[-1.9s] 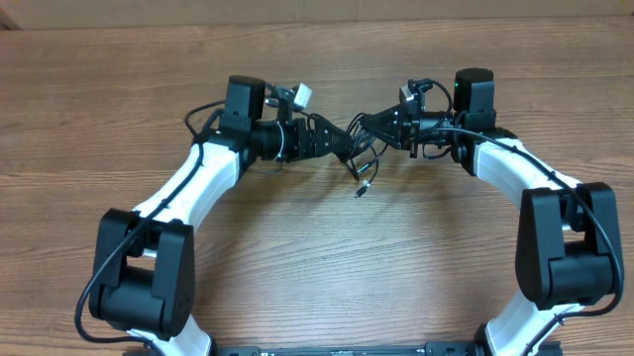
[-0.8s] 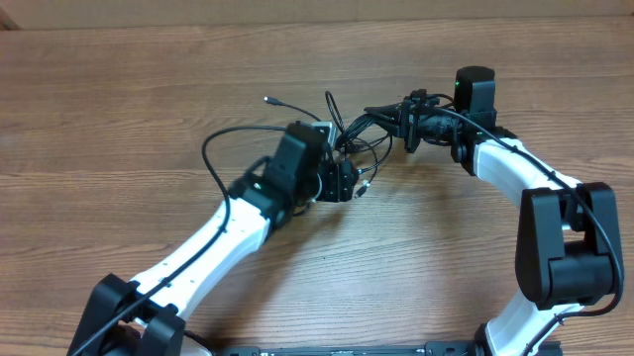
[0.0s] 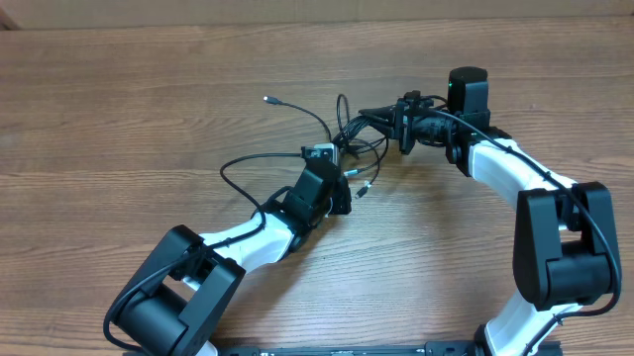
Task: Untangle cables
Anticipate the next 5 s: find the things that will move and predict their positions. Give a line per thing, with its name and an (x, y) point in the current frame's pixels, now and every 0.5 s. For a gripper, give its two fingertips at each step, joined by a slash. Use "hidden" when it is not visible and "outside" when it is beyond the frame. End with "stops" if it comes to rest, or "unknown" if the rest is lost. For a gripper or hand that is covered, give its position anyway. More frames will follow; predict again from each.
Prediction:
tangled black cables: (352, 140) (348, 142) (335, 152) (338, 162) (340, 176) (346, 183) (349, 184) (346, 185) (334, 187) (326, 188) (326, 188)
robot's left gripper: (343, 182)/(344, 182) (327, 190)/(327, 190) (238, 185)/(239, 184) (192, 194)/(217, 186) (221, 198)/(245, 192) (233, 210)/(257, 206) (253, 184)/(274, 180) (299, 179)/(320, 174) (309, 194)/(329, 187) (291, 190)/(313, 183) (291, 181)/(311, 174)
robot's right gripper: (361, 118)/(361, 118) (362, 118)/(362, 118) (362, 117)/(362, 118) (361, 118)/(361, 118) (364, 149)/(378, 175) (381, 187)/(405, 208) (403, 179)/(414, 185) (404, 192)/(411, 196) (380, 211)/(386, 214) (366, 228)/(369, 228) (355, 206)/(370, 208)

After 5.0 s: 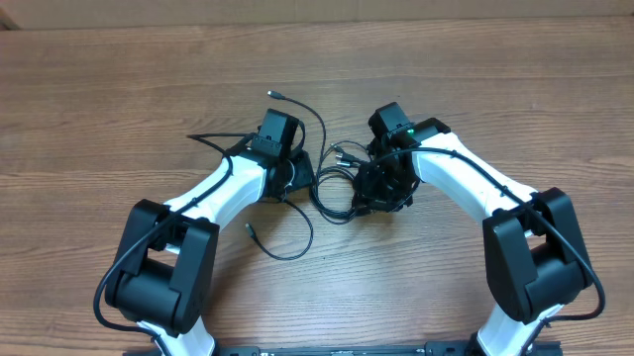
robot's left gripper: (291, 181)/(311, 174) (306, 179)/(308, 178) (315, 160)/(319, 159) (300, 165)/(321, 164) (311, 150)/(316, 149) (321, 146)/(330, 147) (302, 189)/(314, 189) (295, 189)/(299, 187) (298, 186)/(305, 184) stops

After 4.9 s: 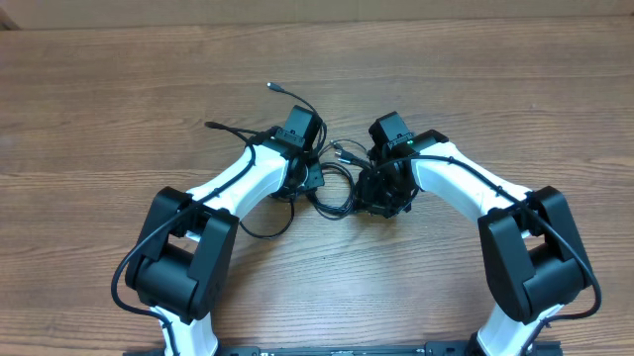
tangled black cables: (320, 183) (320, 183) (321, 184) (321, 184) (321, 184) (316, 185) (309, 186) (303, 186) (296, 187) stops
robot's left gripper: (301, 186)/(309, 184) (304, 189)/(310, 187) (305, 189)/(311, 188) (305, 189)/(311, 188) (305, 189)/(310, 188) (290, 190)/(294, 189) (280, 189)/(285, 188) (252, 181)/(261, 180) (257, 180)/(272, 178) (261, 184)/(276, 182) (263, 187)/(277, 185)
robot's right gripper: (357, 209)/(368, 211) (353, 211)/(374, 215) (346, 198)/(360, 201) (347, 196)/(355, 198) (353, 201)/(353, 201) (355, 198)/(355, 198) (365, 210)/(365, 211) (409, 213)/(411, 213) (379, 206)/(386, 209) (356, 203)/(362, 205) (339, 212)/(346, 214)

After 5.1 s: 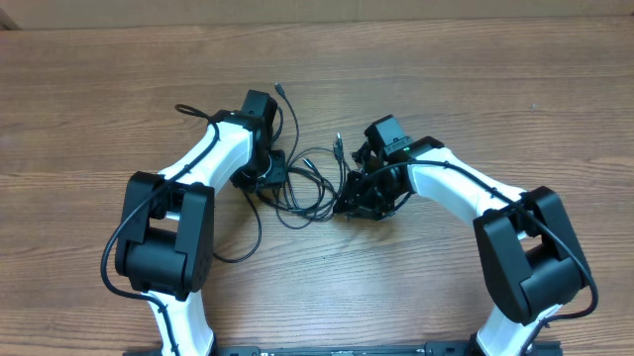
robot's left gripper: (263, 187)/(277, 185) (263, 187)/(277, 185) (263, 187)/(277, 185) (262, 187)/(277, 185) (261, 187)/(277, 185) (261, 187)/(276, 185) (260, 187)/(276, 185) (259, 187)/(275, 185) (259, 187)/(275, 185) (256, 187)/(272, 186) (249, 189)/(267, 186)
robot's right gripper: (336, 212)/(344, 214) (323, 213)/(330, 215) (332, 221)/(345, 227) (335, 217)/(354, 223) (318, 215)/(345, 224) (329, 221)/(356, 229) (360, 214)/(387, 222) (348, 204)/(378, 208) (331, 214)/(365, 215) (349, 218)/(384, 220) (375, 208)/(410, 216)

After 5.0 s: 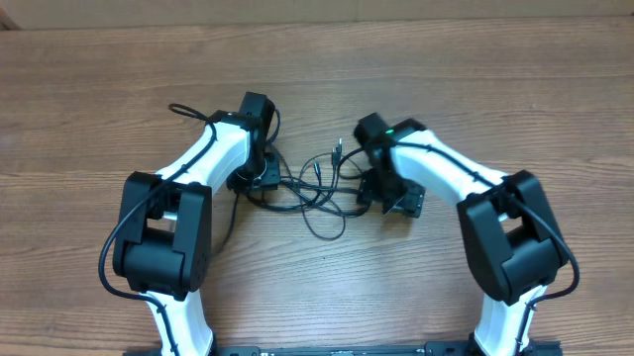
tangled black cables: (299, 192) (310, 191) (310, 194) (310, 195) (310, 195) (310, 195) (312, 193) (316, 189) (317, 184) (317, 183) (319, 179)
robot's left gripper: (249, 189)/(267, 186) (245, 191)/(261, 185) (176, 197)/(194, 188) (198, 185)/(222, 175) (239, 210)/(267, 204) (247, 212)/(272, 205) (237, 212)/(263, 203) (213, 208)/(240, 200) (177, 207)/(203, 194) (172, 207)/(198, 192) (165, 204)/(191, 186)
robot's right gripper: (375, 208)/(410, 216) (394, 200)/(428, 216) (459, 192)/(494, 211) (432, 195)/(468, 211) (397, 203)/(434, 216) (379, 200)/(420, 210) (377, 205)/(421, 211) (391, 195)/(434, 206) (449, 177)/(490, 193) (455, 172)/(497, 188) (469, 165)/(509, 185)

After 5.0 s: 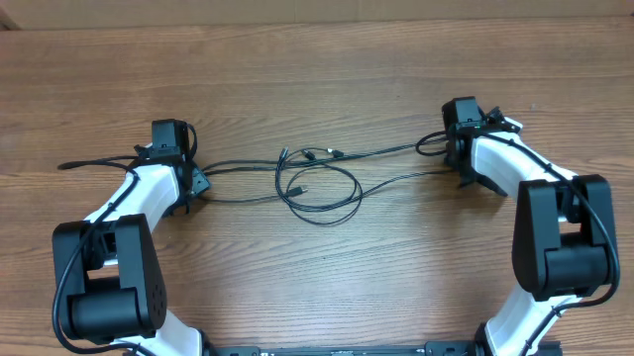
tangled black cables: (319, 179) (318, 180) (320, 179) (326, 179) (333, 179) (339, 179) stops
robot's left gripper: (165, 204)/(191, 186) (197, 183)/(217, 170) (231, 188)/(247, 175) (274, 191)/(296, 180) (264, 195)/(296, 178) (254, 203)/(292, 190) stops
robot's right gripper: (469, 165)/(509, 185) (430, 162)/(470, 178) (364, 175)/(400, 185) (354, 202)/(377, 210) (367, 172)/(406, 173) (384, 134)/(428, 138) (389, 149)/(431, 155) (388, 158)/(429, 165) (386, 132)/(428, 139) (393, 133)/(434, 139) (393, 143)/(434, 148)

